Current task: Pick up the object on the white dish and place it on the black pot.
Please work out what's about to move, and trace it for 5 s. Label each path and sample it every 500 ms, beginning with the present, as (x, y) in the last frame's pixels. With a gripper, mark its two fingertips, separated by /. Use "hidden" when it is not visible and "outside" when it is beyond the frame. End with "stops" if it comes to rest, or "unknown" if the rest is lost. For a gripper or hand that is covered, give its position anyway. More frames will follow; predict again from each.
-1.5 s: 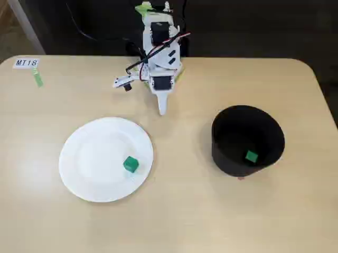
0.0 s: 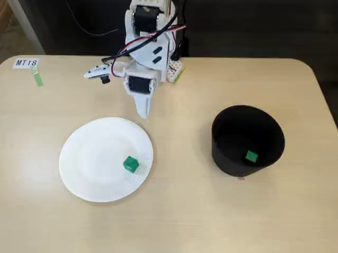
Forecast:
small green cube: (131, 164) (131, 164) (131, 164) (131, 164) (132, 166) (149, 159) (167, 153) (185, 148) (209, 146) (232, 145) (242, 144)
white robot gripper: (144, 118)/(145, 114) (132, 139)/(136, 133) (120, 160)/(127, 151) (122, 169)/(132, 157) (126, 171)/(134, 161) (146, 164)/(151, 155) (165, 158)/(167, 149) (187, 153)/(185, 144) (221, 153)/(209, 142) (255, 154)/(233, 140) (251, 146)/(234, 135)

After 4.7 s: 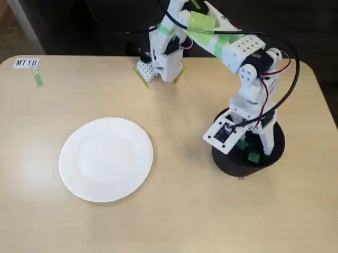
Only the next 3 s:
white robot gripper: (268, 154)/(243, 139) (230, 136)/(218, 126) (179, 110)/(178, 106) (170, 113)/(170, 109) (163, 116)/(163, 112) stops

